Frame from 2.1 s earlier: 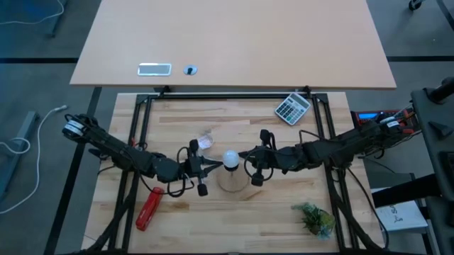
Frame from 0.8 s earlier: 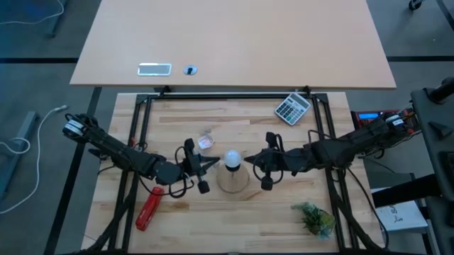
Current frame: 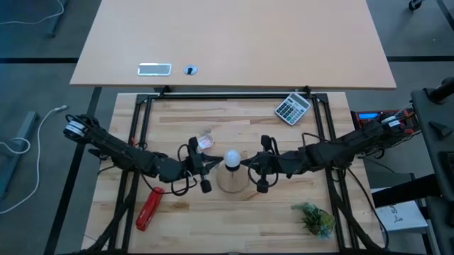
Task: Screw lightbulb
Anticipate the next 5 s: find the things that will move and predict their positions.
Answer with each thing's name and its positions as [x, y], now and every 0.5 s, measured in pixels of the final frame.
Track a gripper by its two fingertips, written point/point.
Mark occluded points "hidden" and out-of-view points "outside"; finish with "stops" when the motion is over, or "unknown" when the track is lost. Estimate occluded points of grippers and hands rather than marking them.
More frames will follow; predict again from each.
robot's right gripper: [240, 162]/[240, 162] [240, 157]/[240, 157] [240, 157]/[240, 157] [240, 157]/[240, 157] [240, 152]/[240, 152] [245, 153]/[245, 153] [242, 159]/[242, 159] [241, 155]/[241, 155] [243, 153]/[243, 153] [243, 158]/[243, 158] [243, 153]/[243, 153]

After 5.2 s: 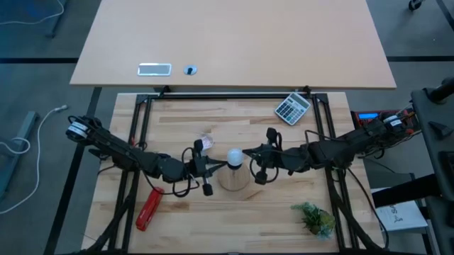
robot's left gripper: [228, 162]/[228, 162] [222, 158]/[222, 158] [224, 155]/[224, 155] [226, 161]/[226, 161] [221, 157]/[221, 157] [225, 157]/[225, 157] [224, 158]/[224, 158] [226, 155]/[226, 155] [229, 163]/[229, 163] [223, 151]/[223, 151] [227, 156]/[227, 156]
robot's right gripper: [243, 152]/[243, 152] [246, 154]/[246, 154] [240, 162]/[240, 162] [242, 152]/[242, 152] [243, 154]/[243, 154] [244, 155]/[244, 155] [245, 157]/[245, 157] [241, 165]/[241, 165] [245, 154]/[245, 154] [246, 160]/[246, 160] [240, 163]/[240, 163]

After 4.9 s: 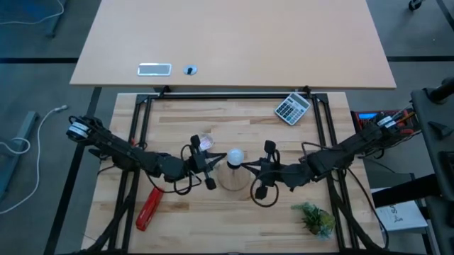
robot's left gripper: [227, 155]/[227, 155] [229, 162]/[229, 162] [223, 155]/[223, 155] [227, 155]/[227, 155] [230, 163]/[230, 163] [225, 156]/[225, 156] [227, 156]/[227, 156] [229, 159]/[229, 159] [225, 154]/[225, 154] [231, 151]/[231, 151] [232, 158]/[232, 158]
robot's right gripper: [242, 164]/[242, 164] [243, 157]/[243, 157] [247, 154]/[247, 154] [243, 160]/[243, 160] [243, 152]/[243, 152] [251, 149]/[251, 149] [245, 162]/[245, 162] [245, 158]/[245, 158] [249, 154]/[249, 154] [244, 159]/[244, 159] [247, 150]/[247, 150]

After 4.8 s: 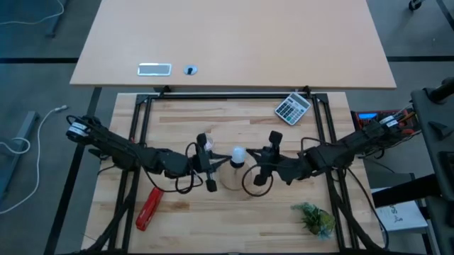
clear light bulb: [205, 142] [205, 142] [205, 142] [205, 142] [205, 142] [205, 142] [205, 143] [205, 143] [204, 145] [200, 148] [197, 151]
robot's right gripper: [247, 151]/[247, 151] [247, 152]/[247, 152] [245, 158]/[245, 158] [245, 153]/[245, 153] [248, 151]/[248, 151] [245, 161]/[245, 161] [246, 156]/[246, 156] [248, 152]/[248, 152] [246, 159]/[246, 159] stops

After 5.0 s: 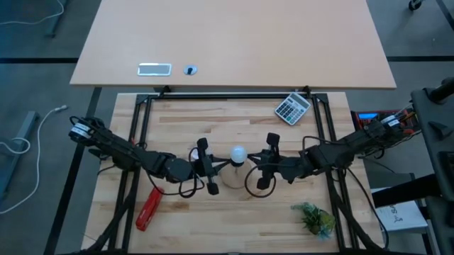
robot's right gripper: [246, 155]/[246, 155] [246, 155]/[246, 155] [246, 155]/[246, 155] [247, 156]/[247, 156] [251, 157]/[252, 152] [247, 161]/[249, 150] [240, 163]/[244, 148] [237, 163]/[240, 147] stops

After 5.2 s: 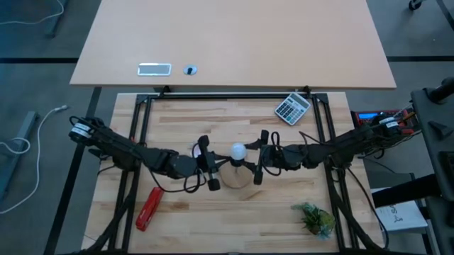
white light bulb: [238, 152] [239, 152] [239, 152] [238, 151] [239, 150] [243, 148] [247, 147] [252, 142] [258, 138] [257, 139] [254, 141]
robot's right gripper: [236, 159]/[239, 147] [236, 159]/[238, 146] [236, 157]/[238, 147] [236, 157]/[238, 147] [237, 156]/[238, 147] [240, 155]/[241, 145] [245, 153]/[246, 143] [254, 149]/[256, 140] [256, 144]/[260, 137] [252, 146]/[256, 140] [249, 148]/[253, 142]

